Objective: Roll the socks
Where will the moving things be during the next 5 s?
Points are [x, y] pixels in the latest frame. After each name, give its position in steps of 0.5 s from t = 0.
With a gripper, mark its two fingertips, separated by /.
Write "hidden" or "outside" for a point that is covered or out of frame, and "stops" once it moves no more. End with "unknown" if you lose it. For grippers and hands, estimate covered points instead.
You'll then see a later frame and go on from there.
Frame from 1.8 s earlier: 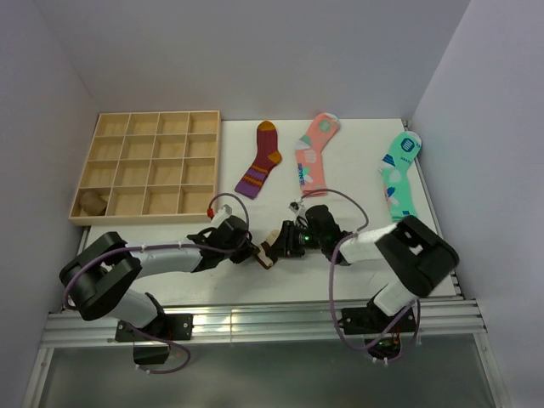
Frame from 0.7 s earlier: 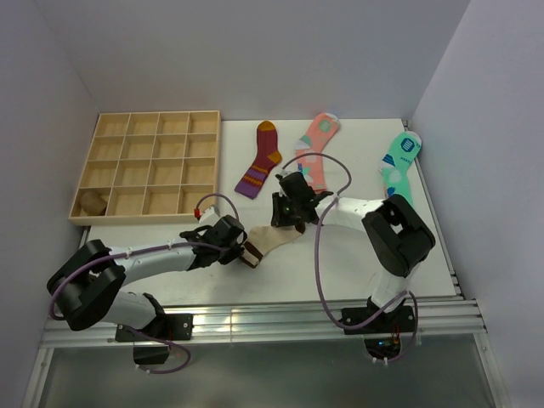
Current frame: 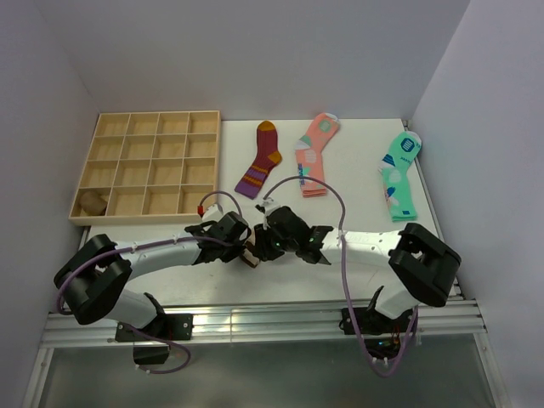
robot's left gripper: [241, 251]/[241, 250] [241, 251]/[242, 250] [228, 259]/[243, 248] [227, 257]/[238, 248] [228, 252]/[236, 247] [235, 251]/[244, 244] [237, 248]/[244, 243] [240, 239]/[240, 239] stops
robot's right gripper: [253, 253]/[258, 251] [255, 257]/[255, 257] [254, 255]/[254, 255] [253, 255]/[253, 255] [253, 255]/[253, 255] [253, 256]/[253, 256] [253, 255]/[253, 255] [250, 254]/[257, 250] [244, 253]/[251, 248] stops

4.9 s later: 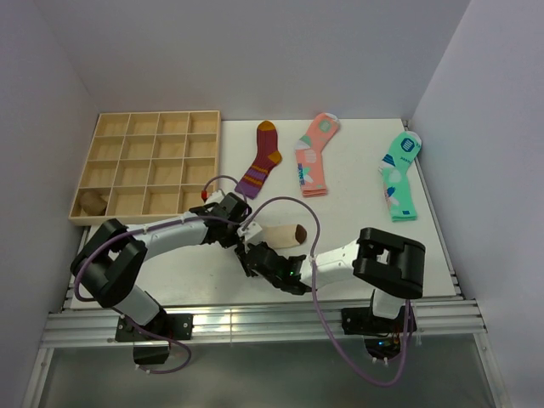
robot's left gripper: [240, 241]/[240, 241] [241, 241]/[241, 240] [238, 242]/[240, 241] [219, 259]/[233, 243] [228, 254]/[238, 242] [231, 255]/[240, 242] [236, 252]/[240, 247] [238, 242]/[238, 242] [240, 240]/[240, 240] [241, 242]/[242, 242] [244, 241]/[245, 241]
robot's right gripper: [241, 257]/[251, 250] [240, 256]/[250, 248] [247, 251]/[247, 251] [247, 254]/[248, 253] [245, 258]/[246, 258] [247, 257]/[247, 257] [246, 257]/[247, 257] [252, 251]/[256, 251] [266, 244]/[269, 244] [268, 244]/[274, 243] [248, 264]/[260, 255]

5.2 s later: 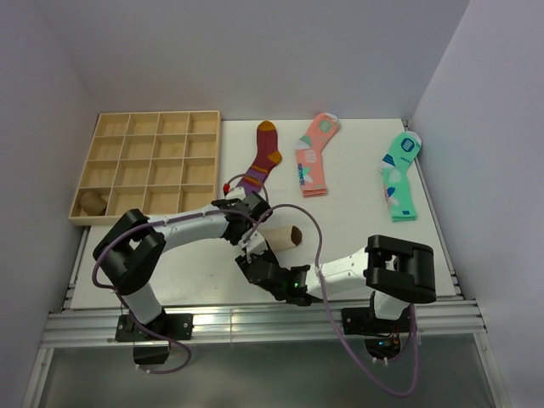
robot's left gripper: [245, 241]/[246, 241] [246, 240]/[246, 240] [248, 240]/[248, 240] [249, 239]/[250, 239] [248, 238]/[249, 238] [230, 254]/[246, 243] [227, 253]/[242, 240] [233, 250]/[247, 239] [239, 246]/[252, 236] [240, 245]/[252, 236] [249, 238]/[250, 237]
robot's right gripper: [244, 260]/[256, 251] [244, 259]/[256, 251] [246, 258]/[257, 250] [247, 256]/[258, 249] [256, 248]/[256, 248] [255, 255]/[255, 255] [259, 253]/[259, 253] stops

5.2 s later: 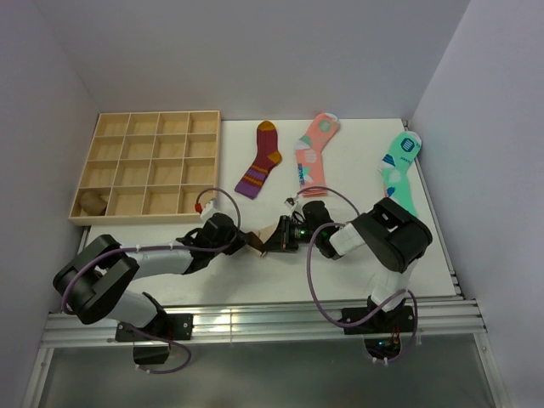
robot's left gripper: [248, 237]/[249, 237] [243, 236]/[244, 236] [244, 237]/[244, 237] [244, 238]/[244, 237] [238, 240]/[245, 237] [226, 251]/[242, 237] [237, 246]/[251, 234] [245, 241]/[257, 232] [252, 238]/[256, 236] [252, 238]/[256, 236] [244, 239]/[249, 237]
robot's right gripper: [263, 247]/[264, 248] [261, 246]/[270, 243] [253, 249]/[264, 243] [245, 251]/[256, 245] [251, 248]/[251, 248] [258, 247]/[258, 247] [259, 246]/[259, 246] [260, 246]/[261, 246] [262, 245]/[263, 246] [272, 242]/[276, 243] [269, 233]/[273, 234]

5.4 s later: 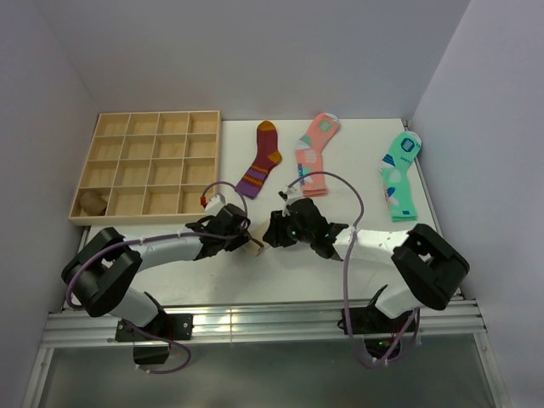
robot's left gripper: [243, 240]/[248, 237] [242, 240]/[247, 237] [242, 241]/[247, 238] [241, 240]/[246, 237] [227, 247]/[242, 234] [231, 243]/[245, 231] [236, 242]/[250, 231] [241, 237]/[254, 228] [245, 235]/[250, 231] stops
robot's right gripper: [264, 238]/[272, 236] [251, 254]/[261, 247] [246, 252]/[258, 244] [248, 248]/[251, 246] [250, 245]/[251, 245] [254, 241]/[255, 241] [254, 242]/[255, 242] [254, 242]/[254, 242] [253, 242]/[254, 242] [265, 242]/[268, 243] [271, 237]/[274, 238]

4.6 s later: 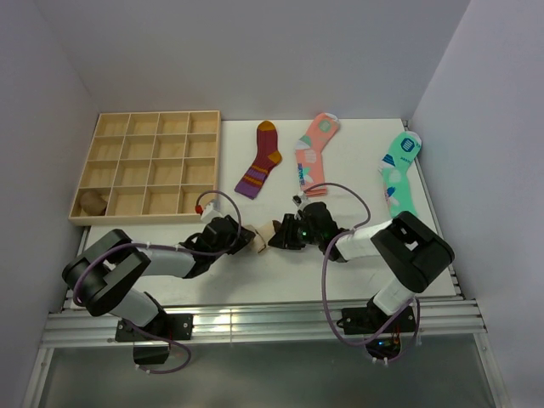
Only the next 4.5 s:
cream and brown sock: [263, 235] [258, 235] [256, 235] [254, 235] [254, 235] [252, 235] stops
robot's left gripper: [248, 237]/[253, 233] [244, 237]/[249, 234] [239, 237]/[244, 234] [238, 237]/[244, 234] [239, 237]/[244, 234] [235, 238]/[244, 233] [231, 239]/[248, 229] [231, 239]/[245, 229] [226, 241]/[241, 232] [232, 238]/[242, 232]
robot's right gripper: [269, 242]/[273, 242] [271, 234]/[274, 234] [268, 232]/[273, 232] [253, 239]/[259, 238] [254, 242]/[254, 242] stops

